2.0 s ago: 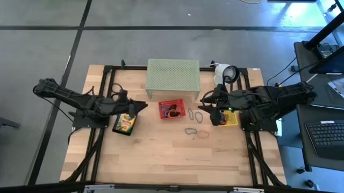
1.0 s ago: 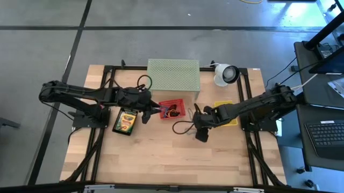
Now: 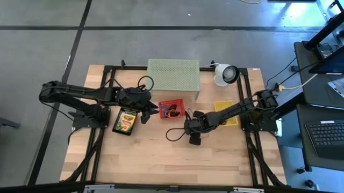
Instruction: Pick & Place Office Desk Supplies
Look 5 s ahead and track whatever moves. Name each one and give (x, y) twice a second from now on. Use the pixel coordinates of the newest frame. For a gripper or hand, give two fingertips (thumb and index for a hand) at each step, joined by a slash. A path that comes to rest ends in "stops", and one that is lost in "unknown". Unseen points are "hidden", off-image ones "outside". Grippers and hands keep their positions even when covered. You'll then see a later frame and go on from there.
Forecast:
gray rubber band: hidden hidden (184, 124) hidden hidden hidden hidden (173, 109) stops
robot's right gripper: (192, 132)/(193, 127) (192, 131)/(192, 131) (190, 127)/(190, 127) (179, 109)/(179, 109) (173, 107)/(173, 107) (173, 106)/(173, 106) (172, 108)/(174, 104) (184, 109)/(188, 104) (197, 118)/(201, 113) (198, 120)/(201, 116) (199, 122)/(202, 118)

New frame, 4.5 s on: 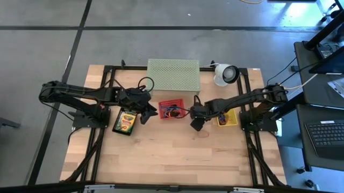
robot's right gripper: (198, 120)/(201, 116) (199, 122)/(202, 118) (201, 120)/(201, 120) (199, 120)/(199, 120) (199, 119)/(200, 118) (199, 122)/(204, 117) (199, 121)/(204, 117) (200, 118)/(200, 118) (200, 120)/(200, 120) (198, 118)/(198, 118) (182, 109)/(182, 109)

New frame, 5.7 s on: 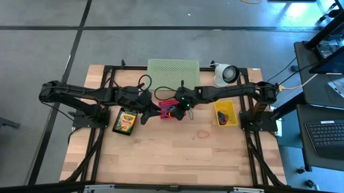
robot's right gripper: (176, 109)/(176, 109) (174, 106)/(175, 106) (172, 110)/(176, 105) (171, 108)/(175, 103) (184, 108)/(188, 103) (190, 120)/(194, 115) (190, 119)/(195, 115) (193, 117)/(194, 116) (195, 118)/(195, 118) (198, 118)/(198, 118) (189, 112)/(189, 112)

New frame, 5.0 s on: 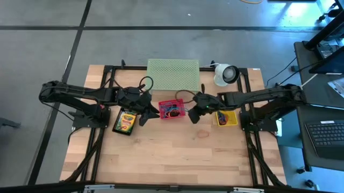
gray rubber band: (187, 110) (171, 109) stops
robot's right gripper: (189, 112)/(189, 112) (177, 109)/(177, 109) (176, 108)/(176, 108) (176, 107)/(177, 106) (174, 109)/(178, 104) (180, 113)/(183, 108) (201, 135)/(202, 129) (205, 141)/(206, 131) (205, 140)/(207, 130) (205, 138)/(207, 132) (204, 135)/(204, 135)

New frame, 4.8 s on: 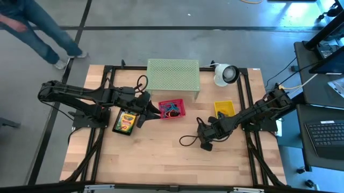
orange rubber band: hidden hidden (188, 121) (178, 117) (171, 113) stops
passerby's hand: (26, 26)/(26, 30) (38, 32)/(38, 36) (80, 43)/(79, 48) (127, 41)/(125, 46) (173, 39)/(170, 43) (209, 38)/(205, 42) (241, 35)/(236, 39) (263, 37)/(258, 40) outside outside outside
robot's right gripper: (205, 136)/(205, 134) (204, 134)/(204, 134) (196, 130)/(196, 130) (182, 109)/(182, 109) (173, 108)/(173, 108) (174, 109)/(175, 109) (172, 112)/(176, 108) (182, 107)/(186, 101) (218, 115)/(220, 109) (225, 127)/(226, 122) (226, 128)/(227, 123)

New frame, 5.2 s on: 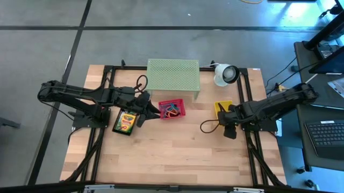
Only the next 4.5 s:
yellow plastic basket: (226, 113) (227, 113) (224, 112) (218, 101) (211, 89) (202, 81) (194, 73) (191, 72) stops
robot's left gripper: (161, 112)/(161, 116) (162, 111)/(161, 114) (162, 111)/(162, 114) (162, 110)/(162, 114) (159, 105)/(159, 108) stops
robot's right gripper: (226, 129)/(227, 123) (225, 130)/(227, 125) (219, 126)/(219, 125) (217, 118)/(217, 118) (206, 95)/(206, 95) (195, 87)/(195, 87) (194, 85)/(194, 85) (193, 85)/(193, 85) (193, 88)/(193, 83) (191, 85)/(192, 78)

